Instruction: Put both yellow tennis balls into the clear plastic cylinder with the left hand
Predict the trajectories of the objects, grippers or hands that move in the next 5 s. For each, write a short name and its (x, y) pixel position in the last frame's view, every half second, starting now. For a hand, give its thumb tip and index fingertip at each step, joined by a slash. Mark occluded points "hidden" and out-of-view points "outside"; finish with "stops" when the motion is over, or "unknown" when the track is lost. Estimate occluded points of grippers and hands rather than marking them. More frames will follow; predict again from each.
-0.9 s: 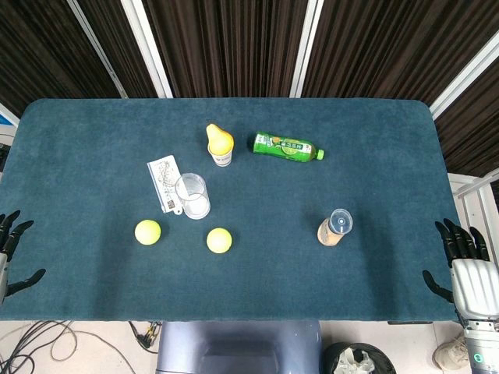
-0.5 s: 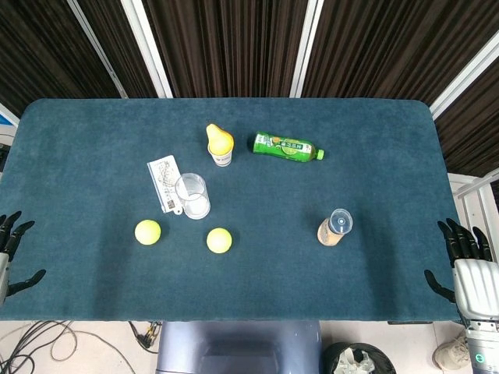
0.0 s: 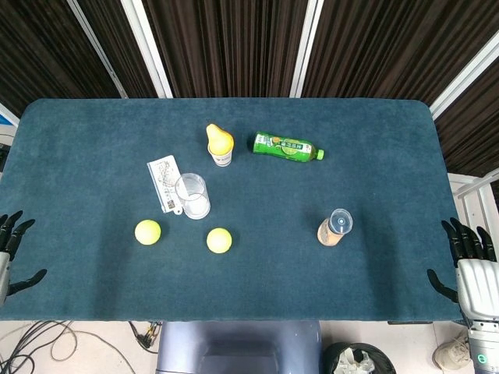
yellow tennis ball: (147, 232) (147, 232) (147, 232) (147, 232) (147, 232) (148, 233) (150, 211) (165, 185) (184, 185) (189, 185) (191, 198)
left robot hand: (45, 270)/(34, 221) (86, 256)/(89, 204) (126, 250)/(139, 201) (144, 250)/(161, 205) (149, 252)/(166, 209) (148, 248)/(161, 221) (152, 226)/(163, 198) (166, 201)/(179, 171) (184, 199)/(197, 170) (189, 200)/(203, 168) (186, 201)/(201, 164)
right robot hand: (430, 270)/(443, 221) (430, 270)/(444, 221) (431, 269)/(445, 221) (433, 268)/(447, 220) (434, 268)/(448, 220) (434, 269)/(450, 221) (437, 269)/(452, 221) (439, 268)/(455, 220) stops

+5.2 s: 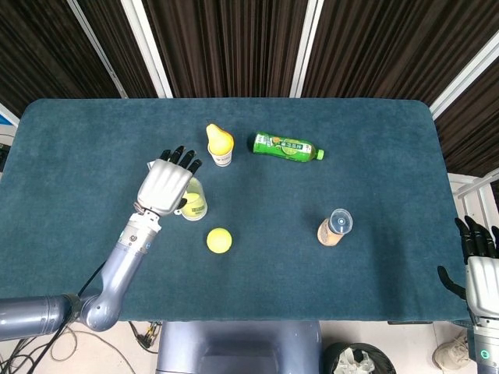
yellow tennis ball: (219, 241) (219, 241) (219, 241) (219, 241) (219, 241) (218, 240) (231, 230) (216, 198) (173, 185) (179, 186) (185, 192)
left robot hand: (186, 200)/(200, 162) (205, 228)/(227, 192) (205, 258)/(232, 223) (212, 260)/(239, 228) (213, 256)/(239, 226) (214, 252)/(236, 230) (225, 242)/(246, 217) (210, 213)/(228, 181) (172, 200)/(185, 168) (178, 201)/(191, 169) (179, 203)/(195, 165)
right robot hand: (440, 266)/(456, 218) (439, 266)/(456, 217) (440, 265)/(458, 217) (442, 264)/(462, 217) stops

